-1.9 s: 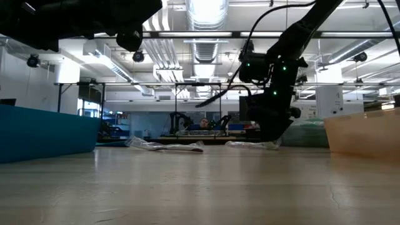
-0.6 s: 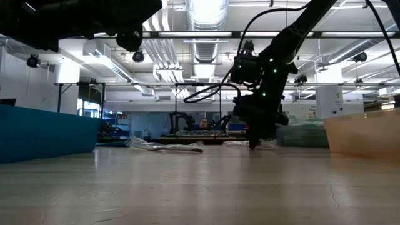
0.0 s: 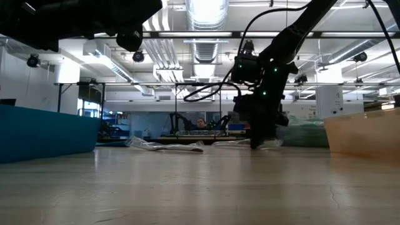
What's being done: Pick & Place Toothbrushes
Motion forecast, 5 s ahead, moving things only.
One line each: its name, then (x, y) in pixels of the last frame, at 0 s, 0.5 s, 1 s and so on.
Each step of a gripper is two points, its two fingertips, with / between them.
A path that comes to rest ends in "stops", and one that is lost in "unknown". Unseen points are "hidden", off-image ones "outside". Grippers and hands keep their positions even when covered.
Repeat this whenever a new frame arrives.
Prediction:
peach toothbrush in clear wrapper: (248, 144) (258, 98) (269, 51) (268, 40) (248, 33) (242, 8) (242, 2) (237, 1) (224, 3) (209, 7) (194, 10)
robot's left gripper: (162, 4)/(160, 2) (162, 8)/(161, 6) (162, 8)/(161, 6) (161, 18)/(160, 15) (164, 41)/(163, 35) (182, 27)/outside outside outside outside outside (196, 4)/outside
robot's right gripper: (253, 150)/(253, 150) (261, 122)/(262, 122) (287, 63)/(287, 63) (293, 53)/(293, 52) (269, 49)/(269, 48) (253, 16)/(253, 15) (251, 11)/(251, 10) (251, 14)/(251, 14) (250, 12)/(250, 12) (251, 9)/(251, 9) (262, 5)/outside

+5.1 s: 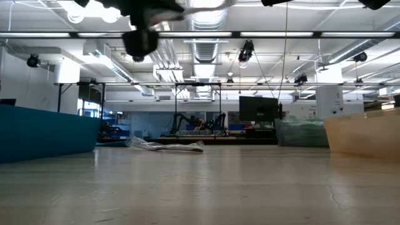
peach toothbrush in clear wrapper: (191, 11) (144, 21) (96, 39) (50, 67) (34, 101) hidden hidden hidden hidden hidden hidden
robot's left gripper: (186, 13)/(186, 9) (133, 24)/(134, 22) (92, 43)/(93, 41) (45, 67)/(46, 66) outside outside outside outside outside (2, 88)/(17, 73) (85, 47)/(92, 31)
robot's right gripper: (262, 4)/outside (269, 17)/(266, 8) (284, 32)/(285, 27) (287, 35)/(287, 30) (288, 36)/(288, 32) (287, 36)/(288, 32) (287, 36)/(288, 32) (287, 36)/(288, 32) (281, 45)/(284, 42) (253, 47)/(257, 46) (222, 43)/(229, 47)

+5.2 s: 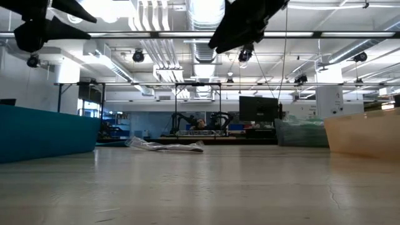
dark toothbrush in clear wrapper: (166, 146) (166, 146) (166, 146) (166, 146) (166, 146) (166, 147) (172, 145) (180, 143) (216, 113) (272, 64) (325, 44)
robot's left gripper: (91, 35)/(97, 20) (123, 9)/outside outside outside outside outside outside (156, 1)/outside (155, 6)/outside (155, 8)/outside outside
robot's right gripper: (212, 46)/(218, 52) (208, 54)/(214, 58) (194, 91)/(200, 93) (189, 124)/(195, 124) (180, 149)/(187, 147) (181, 151)/(185, 150) (183, 151)/(184, 151) (184, 150)/(185, 150) (219, 118)/(220, 118) (272, 50)/(273, 50) (346, 40)/(347, 41)

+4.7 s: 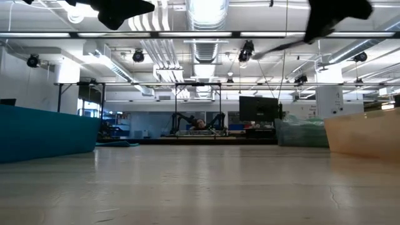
dark toothbrush in clear wrapper: (294, 45) (346, 43) (384, 67) hidden hidden hidden hidden hidden hidden hidden hidden
robot's left gripper: (155, 8)/outside (135, 5)/outside (107, 24)/(94, 10) (95, 41)/(78, 32) (96, 54)/(82, 47) (104, 65)/(95, 61) (105, 79)/(96, 77) stops
robot's right gripper: (304, 43)/(305, 44) (370, 38)/(371, 38) outside outside outside outside (340, 63)/(348, 70) (290, 62)/(290, 62) (266, 71)/(266, 71) (280, 57)/(280, 57) (297, 59)/(297, 59)

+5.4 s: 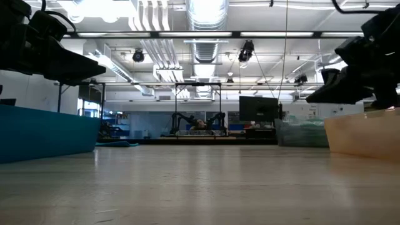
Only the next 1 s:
robot's right gripper: (306, 98)/(306, 98) (306, 83)/(306, 83) (308, 66)/(308, 66)

